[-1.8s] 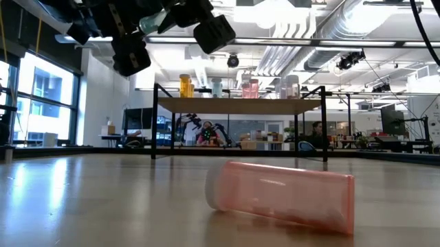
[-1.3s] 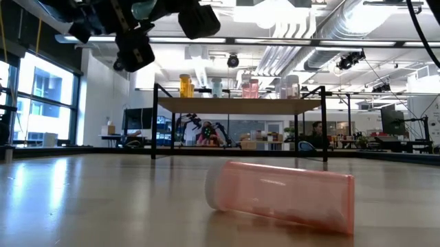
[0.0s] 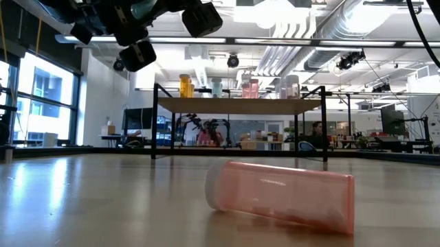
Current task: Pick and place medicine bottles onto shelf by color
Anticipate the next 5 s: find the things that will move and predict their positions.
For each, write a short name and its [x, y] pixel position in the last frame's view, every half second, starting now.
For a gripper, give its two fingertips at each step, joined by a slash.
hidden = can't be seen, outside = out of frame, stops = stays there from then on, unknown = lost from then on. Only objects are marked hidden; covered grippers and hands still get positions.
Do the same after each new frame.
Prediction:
teal medicine bottle: [144, 9] [148, 10] [153, 14] [163, 24] [163, 25] [163, 25] [163, 28] [163, 24] [160, 12] hidden hidden
robot's left gripper: [149, 13]/outside [150, 14]/[144, 0] [157, 22]/[152, 10] [166, 35]/[162, 26] [167, 36]/[162, 27] [167, 36]/[162, 28] [167, 39]/[163, 30] [168, 41]/[162, 35] [166, 30]/[159, 23] outside outside
robot's right gripper: [153, 17]/[148, 9] [154, 20]/[147, 6] [161, 19]/outside outside outside [176, 10]/[183, 5] outside outside outside outside outside

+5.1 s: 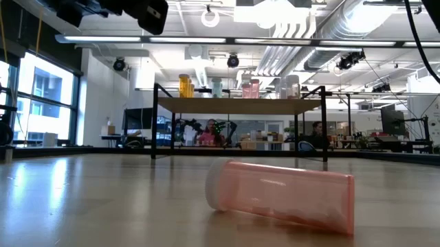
teal medicine bottle: hidden hidden hidden hidden hidden [204, 10] [204, 57] [215, 74] [219, 77] [216, 80] [215, 83]
robot's right gripper: outside outside outside outside outside outside [200, 56]/[202, 58] [209, 71]/[212, 73] [220, 65]/[224, 68] [212, 60]/[216, 62] [213, 78]/[217, 80]

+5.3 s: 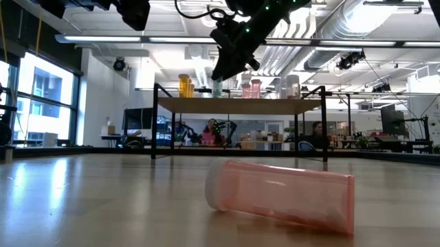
robot's right gripper: [214, 79]/[218, 80] [214, 80]/[218, 82] [212, 83]/[216, 85] [212, 84]/[218, 87] [209, 82]/[217, 85] [210, 66]/[218, 71] [212, 44]/[219, 51] [224, 86]/[232, 88] [216, 84]/[225, 87] [214, 82]/[221, 85] [224, 70]/[231, 76]

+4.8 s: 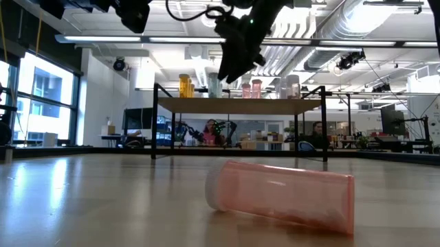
pink medicine bottle: [280, 196] [280, 196] [280, 196] [280, 196] [280, 196] [282, 191] [268, 184] [265, 183] [262, 182] [249, 149] [228, 95]
robot's right gripper: [220, 79]/[227, 83] [232, 55]/[239, 65] [258, 13]/[268, 37] [270, 34]/[278, 75] [274, 119]/[283, 144] [299, 203]/[299, 200] [304, 202]/[302, 196] [316, 208]/[305, 193] [302, 186]/[283, 172] [296, 204]/[276, 188] [268, 190]/[262, 184]

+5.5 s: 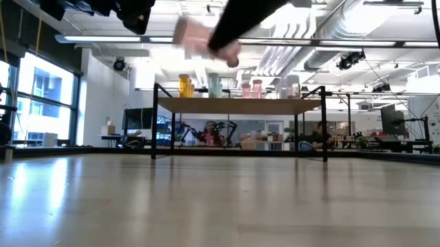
pink medicine bottle: [207, 41] hidden hidden hidden hidden hidden hidden hidden hidden [151, 32] [142, 46]
robot's left gripper: [153, 1]/outside [162, 11]/outside outside outside outside outside outside outside outside [170, 7]/outside [152, 49]/[141, 43]
robot's right gripper: [213, 55]/[214, 56] outside outside outside outside outside outside outside outside [210, 17]/[211, 30] [190, 12]/[187, 23]

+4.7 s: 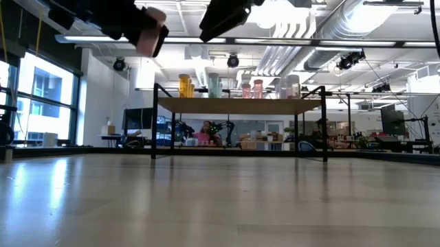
pink medicine bottle: [151, 32] [137, 53] [143, 32] [149, 8] [152, 2] [153, 1] [154, 1] hidden hidden hidden [228, 12]
robot's left gripper: [166, 32]/[157, 25] [151, 57]/[139, 51] [161, 13]/[147, 5] outside outside outside outside outside outside outside outside
robot's right gripper: [204, 29]/[204, 39] outside outside outside outside outside outside outside outside outside [223, 4]/[225, 7]

